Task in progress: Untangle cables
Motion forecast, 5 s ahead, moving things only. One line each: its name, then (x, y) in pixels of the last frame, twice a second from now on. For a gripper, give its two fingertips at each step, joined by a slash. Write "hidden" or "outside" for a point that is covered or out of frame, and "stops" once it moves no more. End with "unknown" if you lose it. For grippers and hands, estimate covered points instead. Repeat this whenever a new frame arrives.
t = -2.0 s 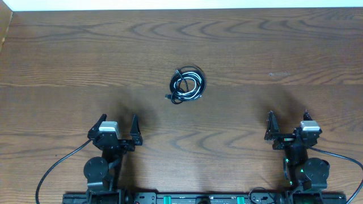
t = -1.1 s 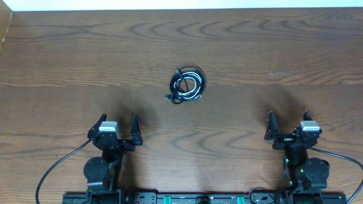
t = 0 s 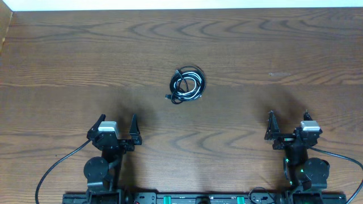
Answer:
robot's left gripper: (105, 115)/(135, 116) (107, 116)/(136, 117) (102, 102)/(133, 104) (104, 86)/(134, 89) (109, 63)/(138, 67) (119, 65)/(146, 69) (150, 73)/(167, 74) (166, 79)/(178, 80) (165, 76)/(176, 78) (166, 83)/(174, 83) (167, 85)/(173, 85)
robot's right gripper: (271, 113)/(303, 113) (271, 114)/(302, 113) (274, 117)/(306, 117) (280, 106)/(314, 107) (269, 90)/(301, 88) (257, 88)/(285, 85) (255, 89)/(282, 85) (255, 91)/(281, 89) (254, 93)/(281, 92) (253, 94)/(279, 94) (253, 94)/(278, 94)

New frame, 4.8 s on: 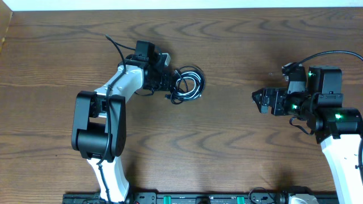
long black cable: (187, 84) (187, 85) (189, 86) (190, 84) (189, 75) (193, 70) (198, 70) (198, 71) (196, 72) (204, 70) (170, 76)
short black cable: (185, 87) (185, 87) (187, 89) (188, 86) (187, 78) (191, 74) (195, 74) (196, 75) (194, 76) (208, 75) (170, 79)
white cable: (188, 85) (188, 85) (190, 87) (191, 85) (189, 78) (192, 73) (197, 73) (197, 74) (194, 75) (211, 75) (172, 78)
robot's left gripper: (167, 84)/(174, 85) (167, 87)/(173, 87) (172, 88)/(177, 88) (174, 87)/(175, 87) (177, 65)/(178, 65) (186, 65)/(186, 65) (191, 61)/(191, 61) (192, 62)/(193, 62) (192, 62)/(193, 62) (177, 70)/(178, 70) (157, 69)/(158, 69)
robot's right gripper: (253, 94)/(278, 94) (253, 94)/(279, 94) (253, 94)/(279, 94) (253, 95)/(279, 94) (252, 90)/(276, 90) (250, 79)/(270, 80) (229, 72)/(239, 73) (210, 74)/(218, 76) (206, 75)/(207, 75) (234, 69)/(234, 69) (294, 79)/(294, 79)

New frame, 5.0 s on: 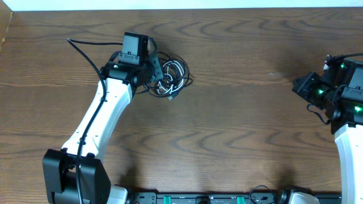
long black cable: (170, 76) (195, 63) (197, 58) (197, 53) (198, 63) (201, 76) (197, 80) (196, 79) (195, 81) (195, 84) (200, 90)
short black cable: (170, 79) (197, 69) (200, 66) (202, 64) (201, 72) (202, 77) (199, 78) (196, 77) (195, 79) (194, 82) (198, 88)
white cable: (172, 78) (197, 72) (201, 73) (205, 71) (204, 76) (204, 82) (201, 80) (200, 81) (199, 82) (198, 85) (202, 91)
robot's left gripper: (157, 69)/(158, 69) (190, 41)/(191, 41) (199, 30)/(199, 29) (199, 10)/(199, 10) (199, 23)/(200, 22) (202, 54)/(203, 53) (202, 49)/(203, 49) (194, 43)/(195, 42) (205, 44)/(206, 44) (206, 48)/(207, 47) (190, 58)/(192, 57)
robot's right gripper: (294, 79)/(294, 79) (257, 72)/(270, 76) (235, 71)/(249, 73) (232, 73)/(246, 75) (232, 75)/(247, 77) (232, 75)/(247, 78) (218, 68)/(232, 64) (207, 75)/(220, 66) (201, 68)/(207, 64) (211, 66)/(211, 66) (231, 72)/(231, 72)

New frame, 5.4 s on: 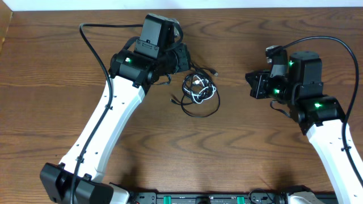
long black cable: (200, 92) (200, 93) (200, 94) (200, 94) (201, 94) (201, 94) (201, 94) (201, 94) (200, 94) (201, 90) (197, 76)
short black cable: (196, 89) (196, 89) (196, 89) (196, 90) (196, 90) (196, 89) (196, 88) (196, 87) (195, 86) (199, 78) (197, 76)
robot's left gripper: (183, 58)/(189, 57) (180, 63)/(192, 61) (185, 73)/(203, 73) (186, 80)/(204, 80) (186, 77)/(205, 81) (187, 78)/(202, 82) (181, 69)/(198, 71) (180, 69)/(197, 65) (187, 68)/(191, 67) (197, 52)/(198, 52) (203, 35)/(204, 34)
robot's right gripper: (246, 76)/(246, 76) (251, 78)/(251, 78) (253, 83)/(253, 83) (254, 85)/(254, 85) (255, 86)/(255, 86) (255, 86)/(255, 86) (255, 86)/(255, 86) (254, 86)/(256, 86) (255, 86)/(257, 86) (251, 79)/(253, 79) (229, 70)/(237, 70)

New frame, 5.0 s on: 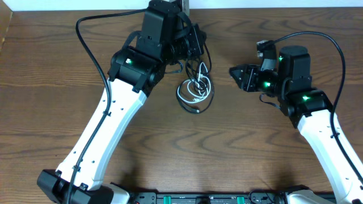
long black cable: (197, 76) (204, 78) (206, 80) (216, 72) (231, 78) (240, 82) (247, 84) (245, 84) (239, 79) (223, 65) (221, 95)
short black cable: (197, 76) (204, 79) (202, 89) (204, 92) (216, 93) (225, 94) (231, 96) (230, 97) (215, 86) (173, 58) (160, 82)
white cable: (196, 87) (203, 88) (203, 92) (205, 95) (219, 97) (227, 99) (232, 103) (231, 103) (213, 88) (177, 53) (166, 77)
robot's left gripper: (203, 35)/(204, 34) (208, 31)/(209, 31) (198, 50)/(202, 48) (157, 50)/(176, 45) (188, 52)/(206, 54) (215, 69)/(231, 77) (233, 78)/(246, 87) (238, 86)/(244, 91) (204, 65)/(205, 65) (163, 25)/(164, 26) (144, 61)/(145, 61)
robot's right gripper: (229, 70)/(237, 70) (210, 70)/(221, 64) (219, 60)/(219, 60) (264, 31)/(264, 31) outside outside outside (335, 4)/(335, 4) outside outside outside

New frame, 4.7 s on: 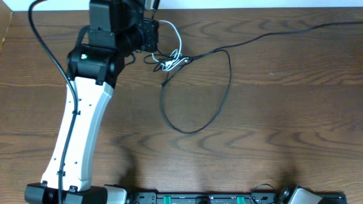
long black cable: (218, 72) (222, 111) (214, 113) (212, 105) (196, 94) (199, 108) (201, 106) (201, 106) (201, 108) stops
short black cable: (164, 59) (157, 97) (154, 95) (154, 74) (146, 65) (147, 77) (154, 79) (154, 79) (151, 82) (147, 87) (142, 93)
white cable: (171, 52) (162, 94) (160, 89) (163, 70) (157, 60) (156, 69) (161, 68) (161, 68) (165, 90) (165, 92) (164, 95)
robot's left gripper: (154, 26)/(155, 26) (137, 68)/(138, 68) (138, 62)/(139, 62) (149, 36)/(150, 36) (148, 26)/(149, 26) (145, 26)/(146, 26) (145, 26)/(146, 26) (144, 25)/(146, 25) (135, 25)/(137, 24) (121, 41)/(123, 40) (108, 57)/(109, 57)
robot's right gripper: outside outside (333, 48)/(360, 63) (255, 45)/(277, 48) (217, 48)/(233, 48) (200, 57)/(211, 54) (189, 70)/(202, 69) (175, 71)/(185, 66) (167, 81)/(177, 75) (169, 83)/(181, 79) (163, 91)/(174, 87)

